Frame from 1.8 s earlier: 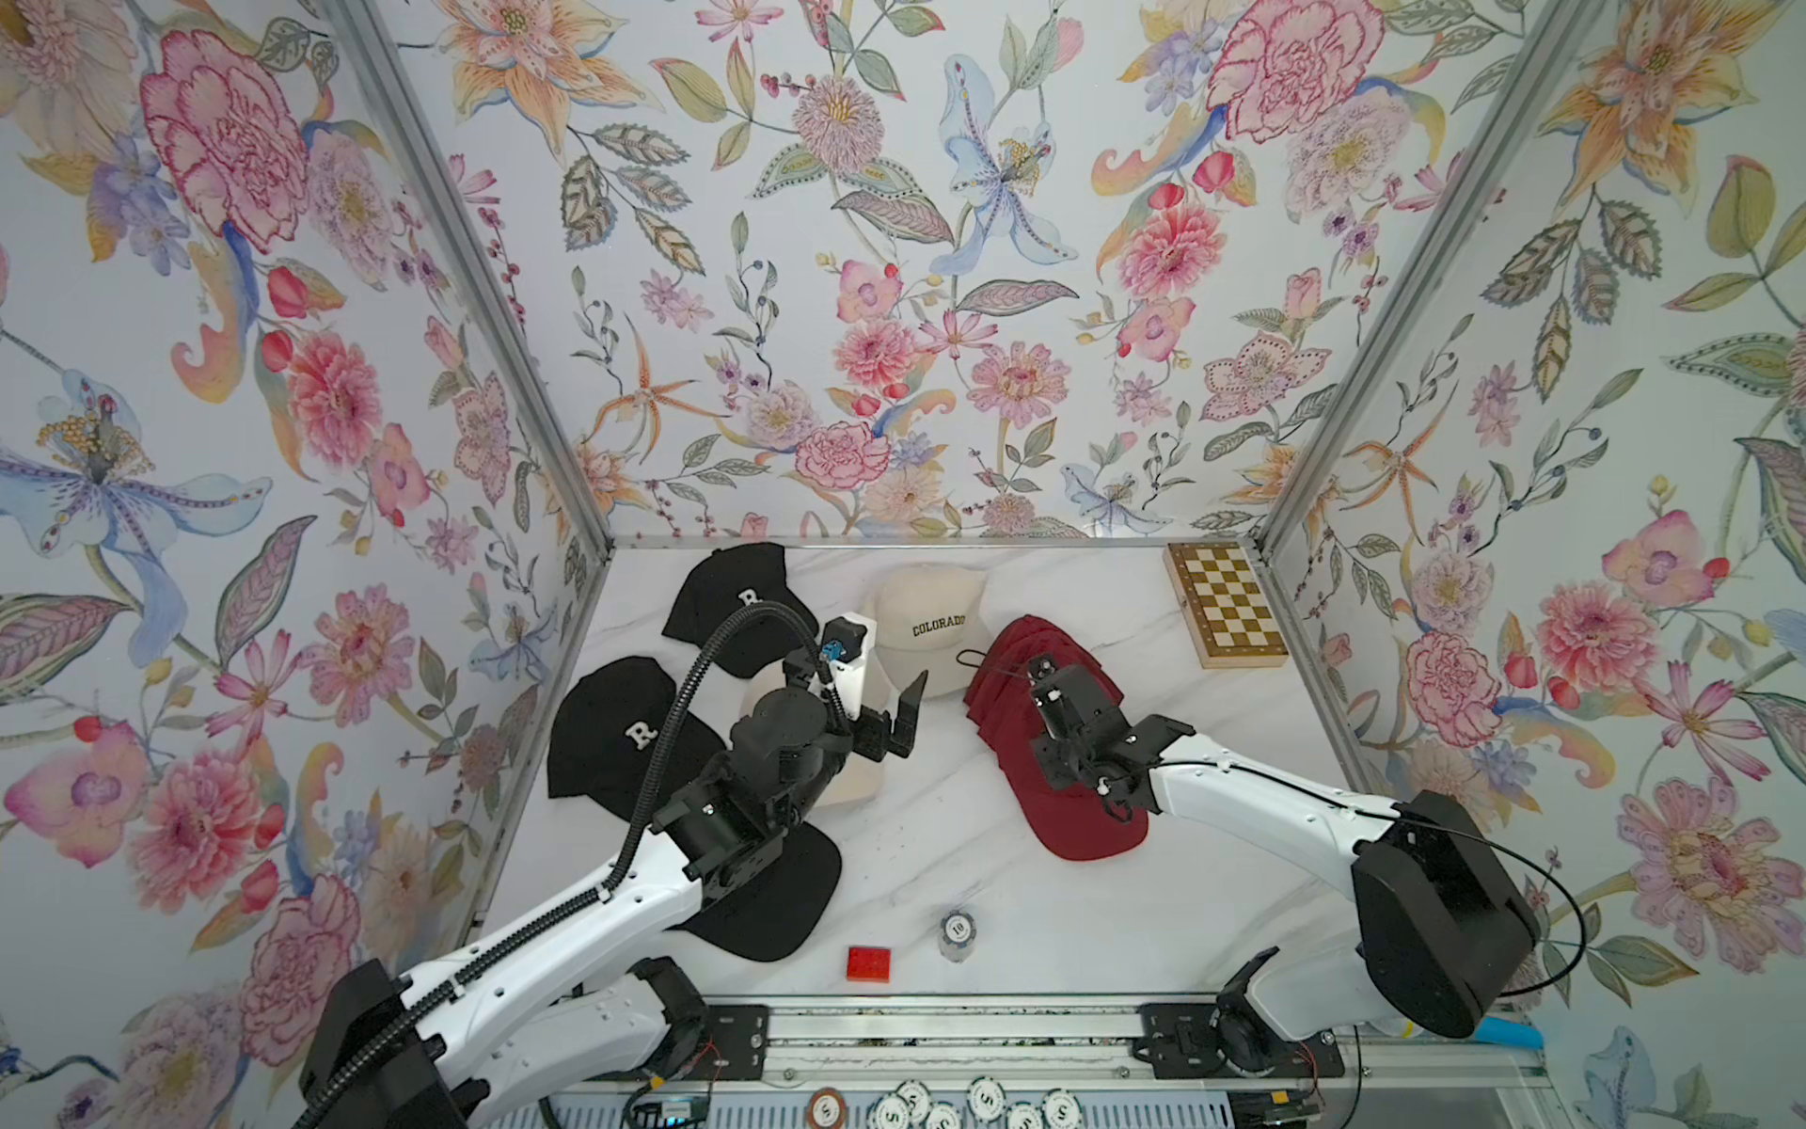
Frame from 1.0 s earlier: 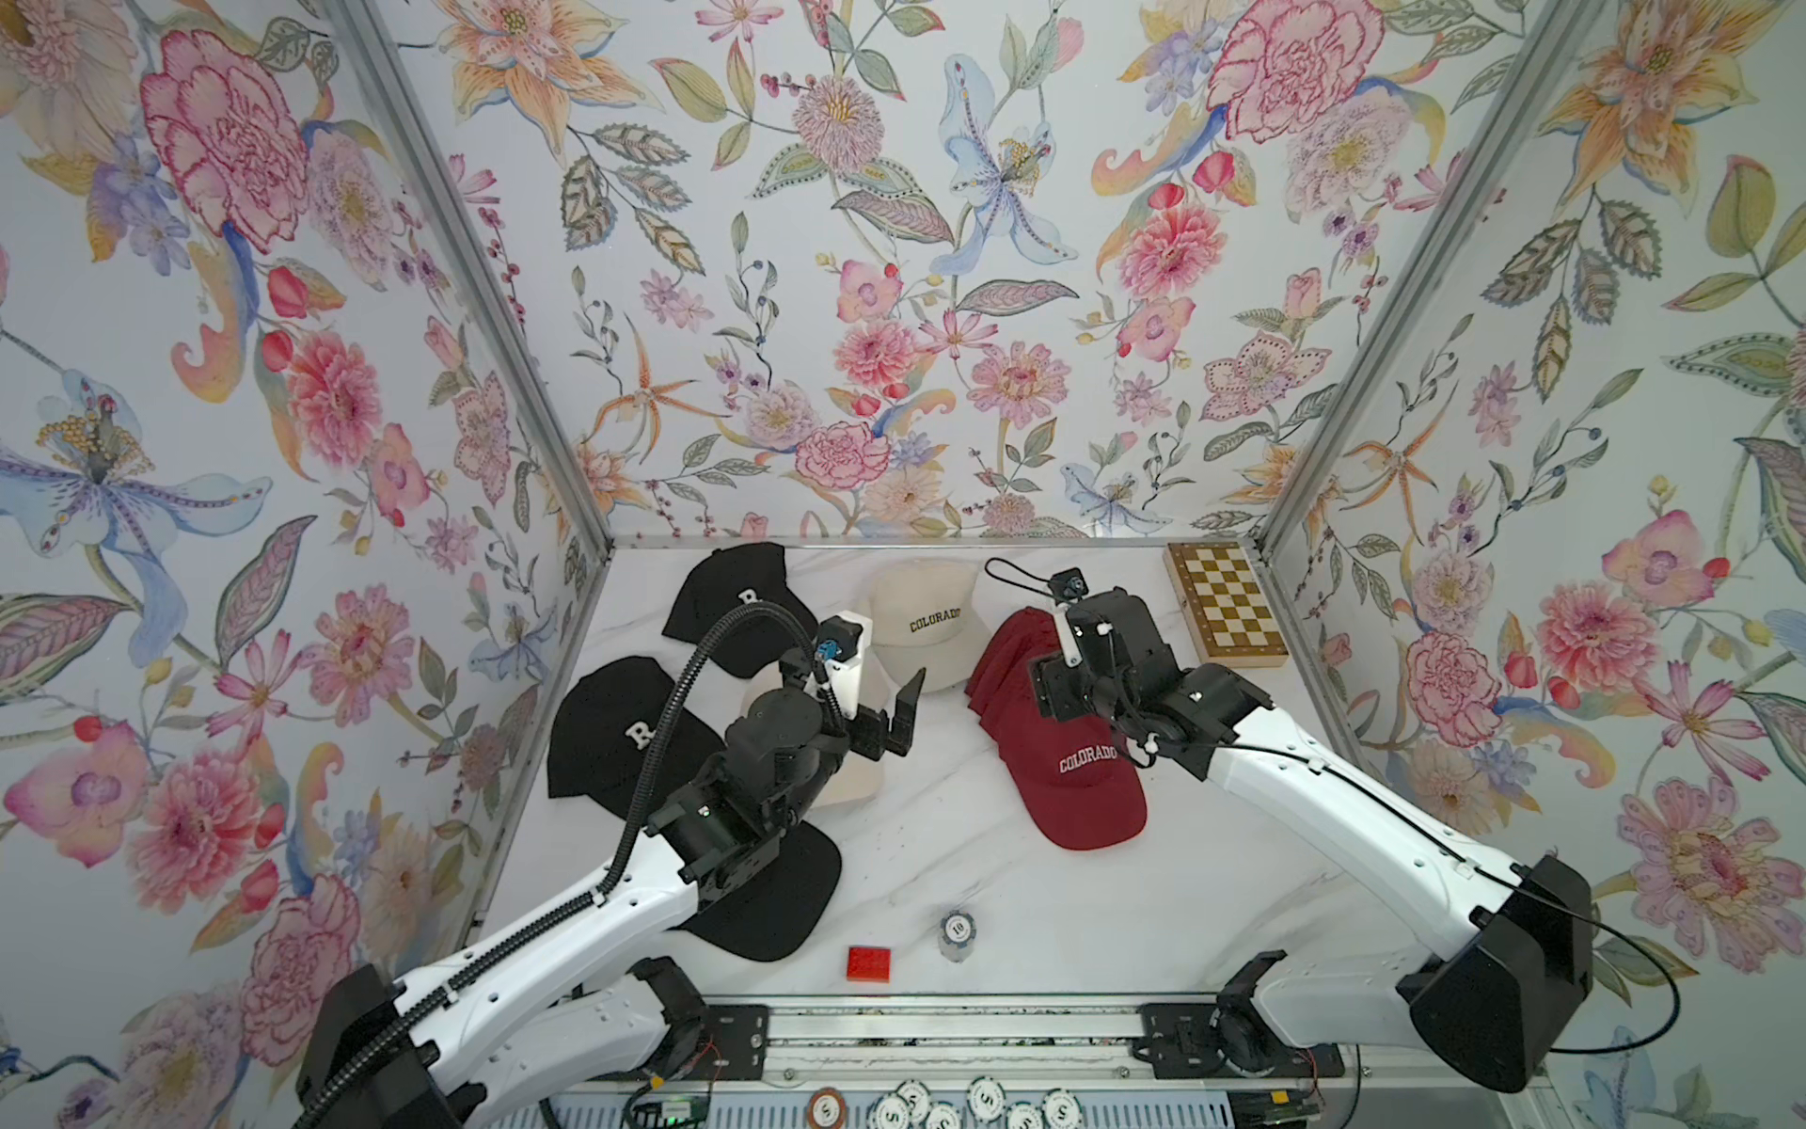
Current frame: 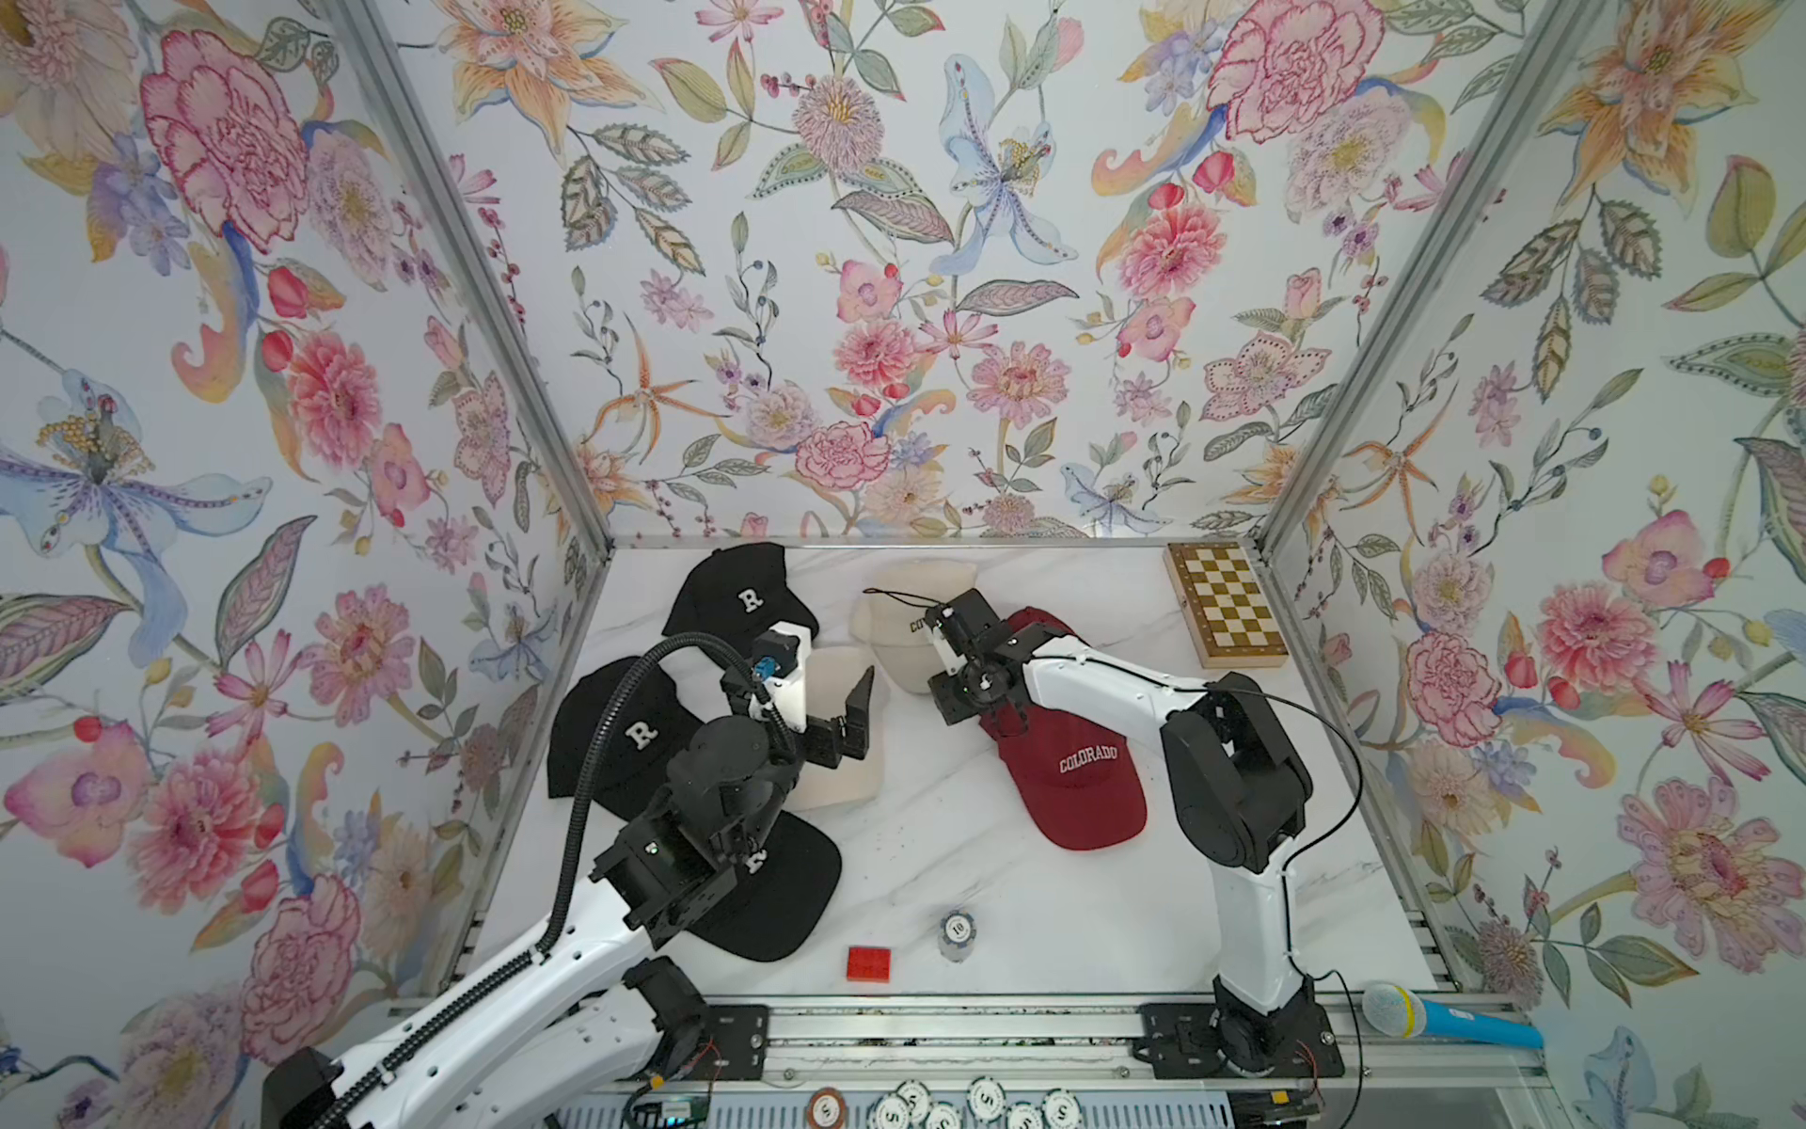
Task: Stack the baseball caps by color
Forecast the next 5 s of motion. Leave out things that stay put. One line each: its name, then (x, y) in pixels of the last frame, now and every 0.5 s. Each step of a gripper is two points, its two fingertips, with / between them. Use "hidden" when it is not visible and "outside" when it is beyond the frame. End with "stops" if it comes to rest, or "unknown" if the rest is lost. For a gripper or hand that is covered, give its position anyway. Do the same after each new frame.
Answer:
red Colorado cap: (1070, 759) (1089, 765) (1129, 782) stops
red Colorado cap: (1047, 697) (1069, 699) (1107, 710) stops
cream Colorado cap: (818, 725) (818, 725) (818, 725) (818, 725) (818, 725) (818, 725) (819, 725) (823, 723) (826, 715) (825, 708) (830, 681)
left gripper: (872, 666)/(810, 655) (874, 664)/(812, 652) (885, 666)/(825, 652) (893, 661)/(834, 650) (882, 668)/(823, 659) (872, 694)/(818, 685) (851, 691)/(805, 683) (846, 689)/(806, 681) (842, 687)/(815, 678) (837, 684)/(822, 677) (839, 660)/(828, 654)
right gripper: (934, 686)/(948, 723) (965, 680)/(979, 716) (992, 690)/(1007, 727) (972, 662)/(986, 701) (960, 638)/(977, 680) (967, 642)/(984, 688) (986, 658)/(1006, 706) (994, 658)/(1013, 706) (1006, 658)/(1023, 706) (1021, 661)/(1037, 709) (1032, 662)/(1046, 710)

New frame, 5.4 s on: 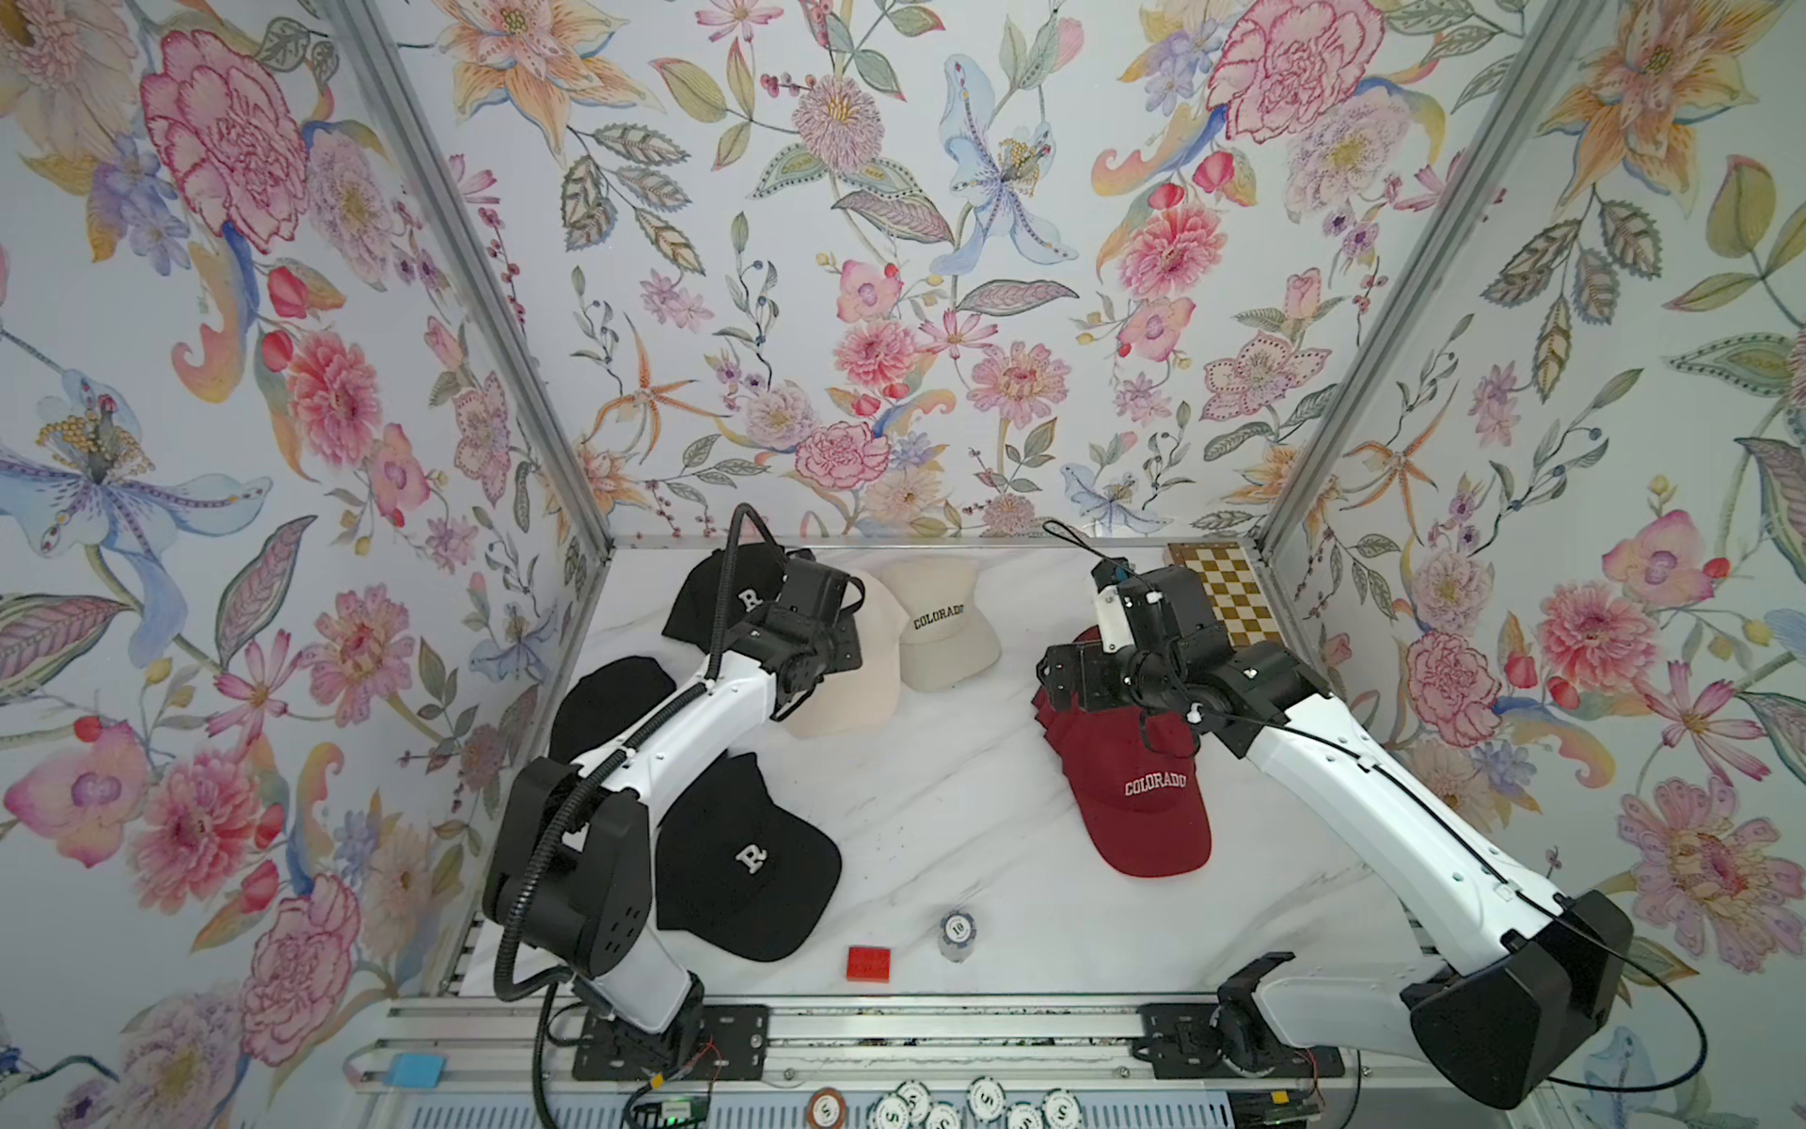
cream Colorado cap: (838, 652) (905, 585) (939, 594) (955, 604) (952, 612) (936, 612) (930, 614) (934, 620) (943, 630) stops
left gripper: (844, 632)/(832, 627) (917, 565)/(906, 559) (967, 572)/(956, 566) (993, 581)/(982, 575) (991, 591)/(980, 586) (978, 593)/(967, 587) (971, 595)/(960, 589) (968, 602)/(957, 596) (972, 616)/(961, 610) (979, 631)/(959, 624) (984, 633)/(947, 624)
right gripper: (1038, 660)/(1053, 708) (1088, 645)/(1097, 696) (1118, 662)/(1131, 715) (1134, 674)/(1148, 728) (1137, 677)/(1151, 731) (1142, 682)/(1154, 736) (1139, 681)/(1152, 735) (1143, 682)/(1156, 735) (1154, 694)/(1167, 747) (1170, 712)/(1184, 767) (1176, 713)/(1190, 769)

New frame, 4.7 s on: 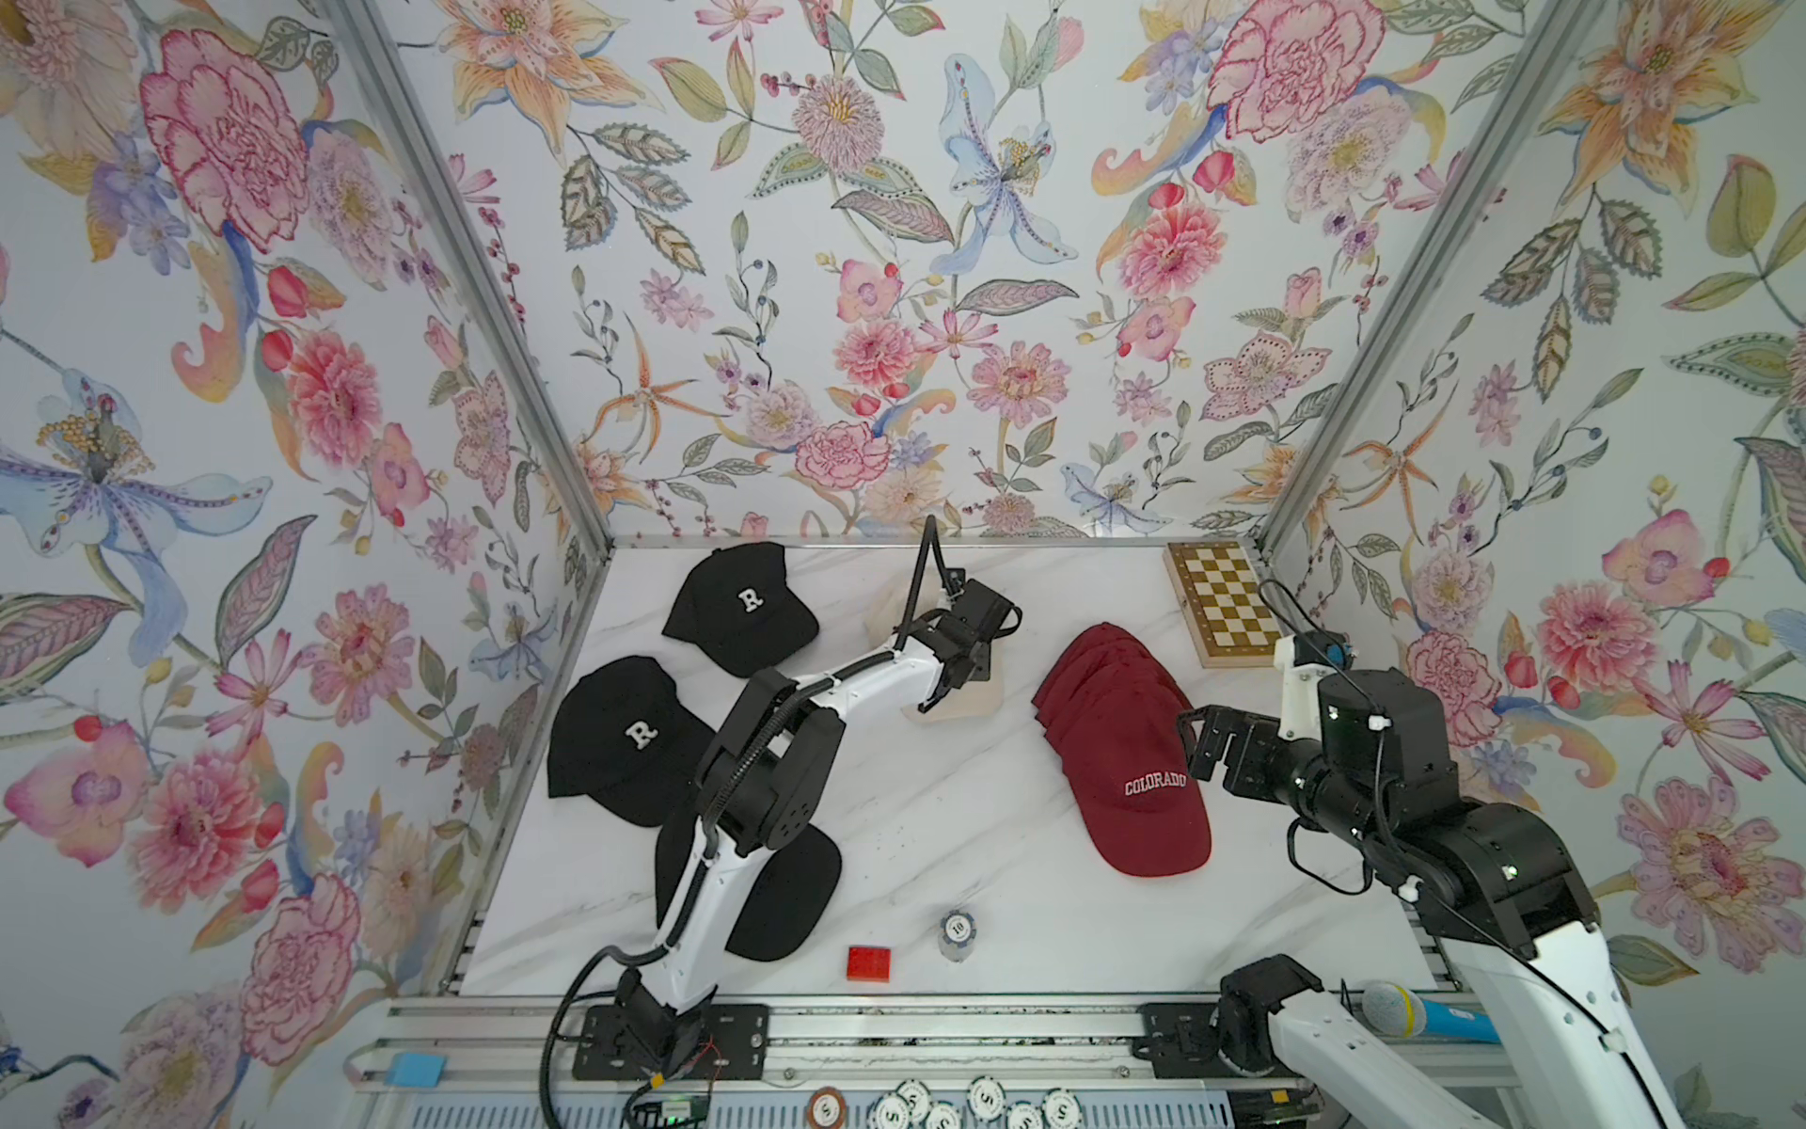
black cap with white R: (742, 607) (742, 607) (742, 607) (742, 607) (742, 607) (743, 608) (747, 612) (761, 626) (776, 634) stops
left gripper: (982, 638)/(954, 629) (977, 626)/(934, 618) (885, 600)/(840, 596) (776, 570)/(731, 568) (760, 521)/(714, 520) (776, 525)/(730, 525) (802, 546)/(757, 546) (824, 576)/(781, 576) (844, 576)/(800, 576) (843, 566)/(797, 566) (772, 630)/(720, 624)
right gripper: (1179, 720)/(1194, 776) (1165, 703)/(1179, 759) (1086, 658)/(1100, 709) (1016, 618)/(1032, 666) (1009, 602)/(1023, 647) (1016, 602)/(1029, 647) (1030, 610)/(1042, 655) (1055, 632)/(1068, 677) (1075, 654)/(1089, 702) (1082, 671)/(1096, 719) (1027, 665)/(1044, 712)

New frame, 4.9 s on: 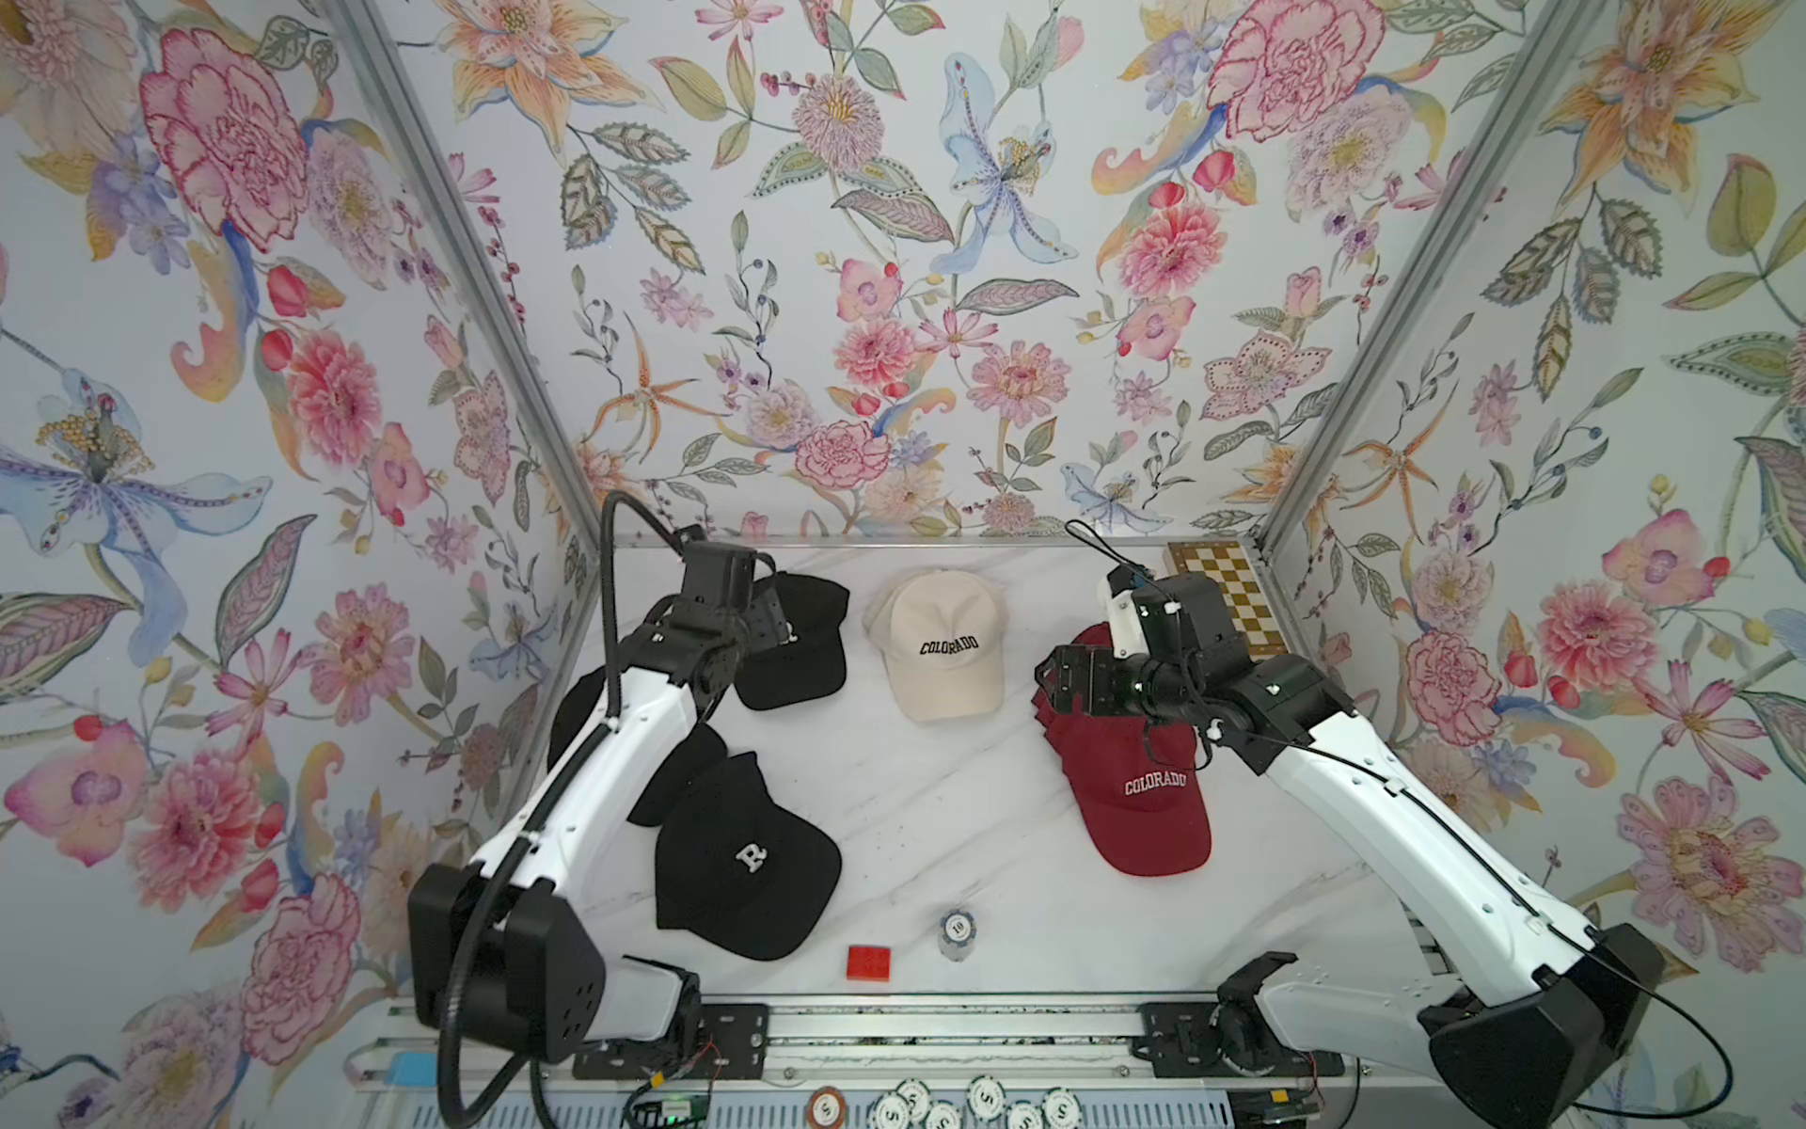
black cap with white R: (745, 861) (745, 861) (745, 861) (745, 861) (745, 860) (747, 857) (746, 847) (751, 830) (745, 821) (748, 816) (790, 768)
left gripper: (782, 615)/(731, 610) (708, 723)/(652, 714) (707, 754)/(650, 744) (709, 780)/(654, 768) (718, 803)/(666, 789) (756, 812)/(710, 796) (776, 811)/(742, 794) (782, 802)/(765, 790) (782, 793)/(770, 785) (787, 787)/(776, 779) (832, 745)/(821, 737)
right gripper: (1036, 663)/(1050, 711) (974, 675)/(1007, 717) (934, 690)/(970, 731) (907, 699)/(944, 737) (898, 706)/(935, 743) (958, 706)/(997, 749) (996, 702)/(1032, 747) (1013, 697)/(1050, 742) (1021, 692)/(1058, 734) stops

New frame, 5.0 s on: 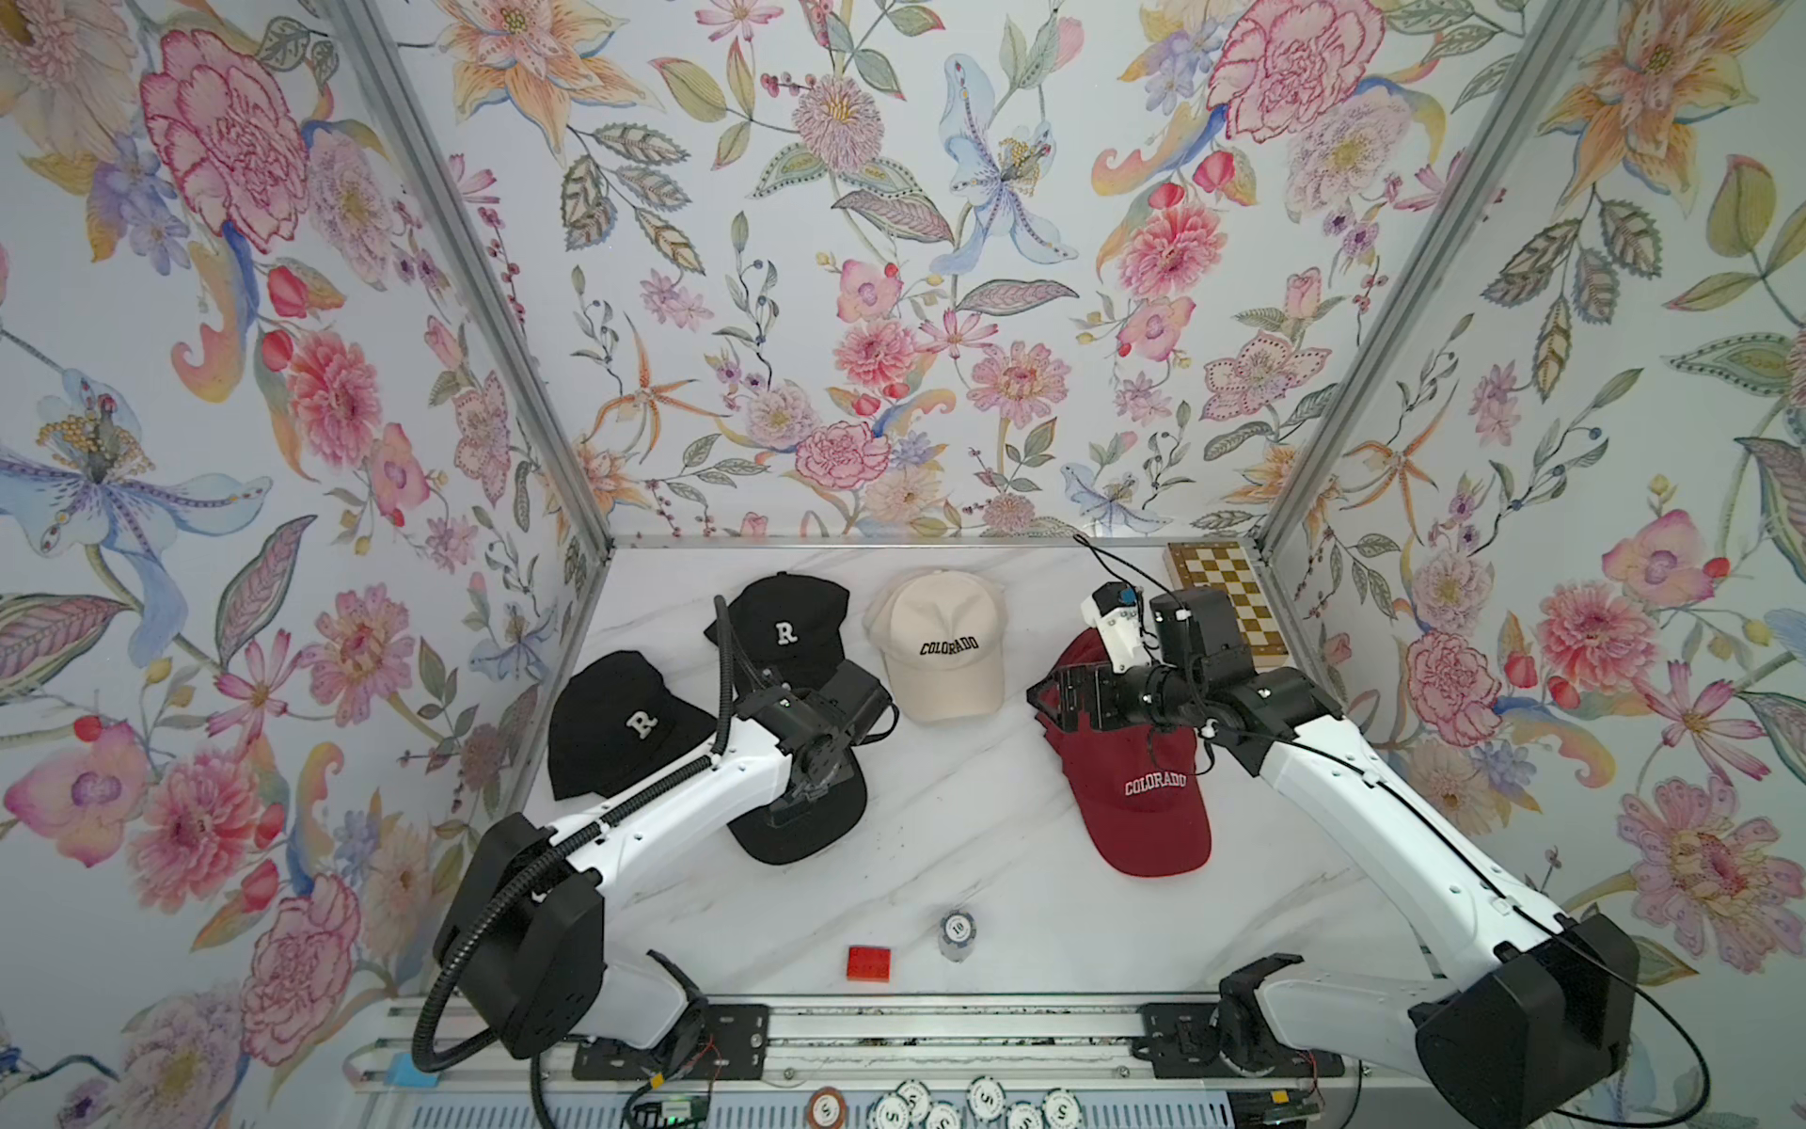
black cap with white R: (790, 768) (804, 660) (776, 607) (778, 623) (781, 634) stops
left gripper: (832, 745)/(821, 737) (844, 638)/(832, 632) (816, 587)/(804, 581) (813, 608)/(802, 603) (815, 620)/(804, 615) (816, 626)/(804, 621) (816, 629)/(804, 624) (816, 632)/(804, 627) (825, 630)/(795, 624) (829, 593)/(791, 588) (835, 585)/(796, 580)
right gripper: (1027, 689)/(1064, 731) (1030, 672)/(1067, 714) (1033, 615)/(1067, 655) (1028, 611)/(1062, 652) (1027, 604)/(1058, 647) (1025, 604)/(1058, 646) (1027, 601)/(1058, 644) (1033, 598)/(1064, 641) stops

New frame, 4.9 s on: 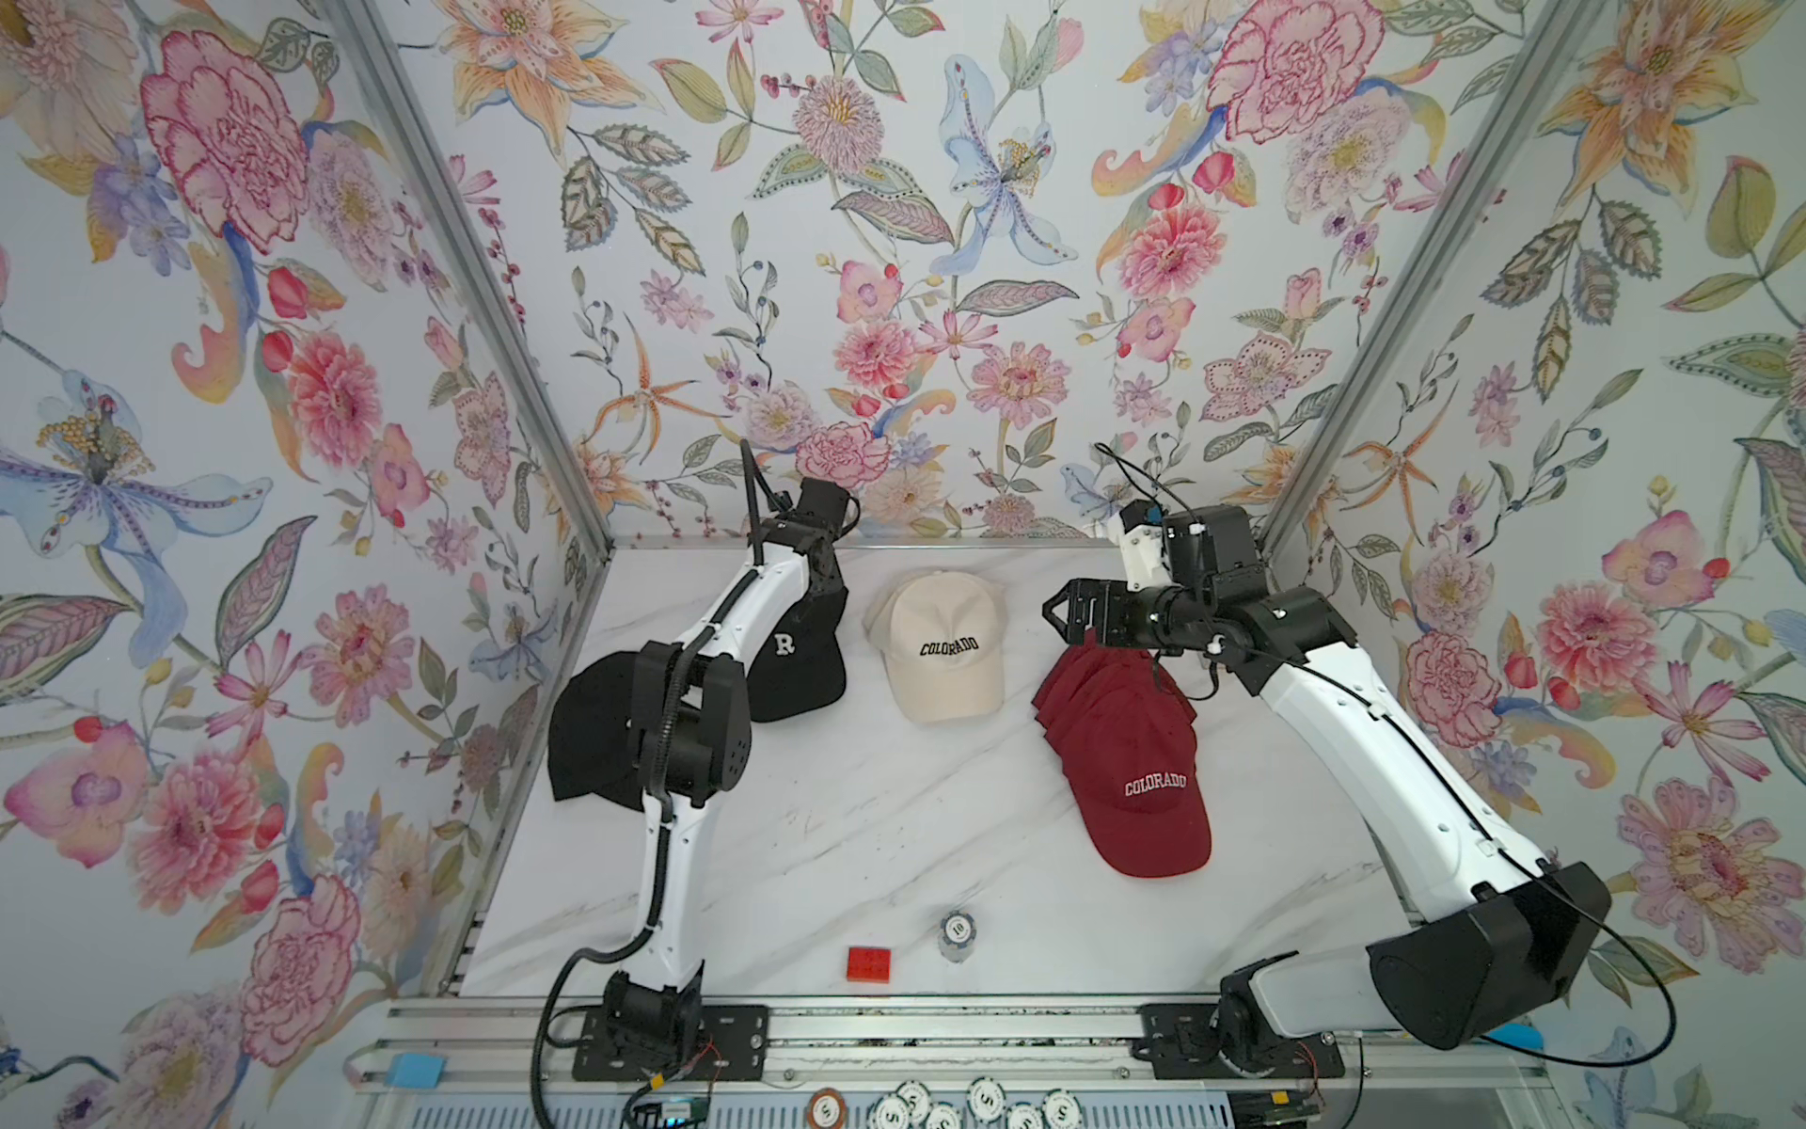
left gripper: (838, 584)/(799, 579) (824, 590)/(785, 584) (813, 553)/(768, 548) (712, 636)/(662, 632) (686, 660)/(637, 657) (680, 671)/(632, 668) (673, 681)/(627, 678) (667, 683)/(631, 680) (655, 683)/(634, 680) (649, 680)/(632, 677) (646, 655)/(607, 652)
right gripper: (1041, 604)/(1072, 646) (1053, 601)/(1084, 644) (1047, 604)/(1078, 646) (998, 620)/(1031, 660) (986, 619)/(1020, 657) (984, 614)/(1018, 650) (982, 608)/(1016, 642) (980, 596)/(1014, 627) stops

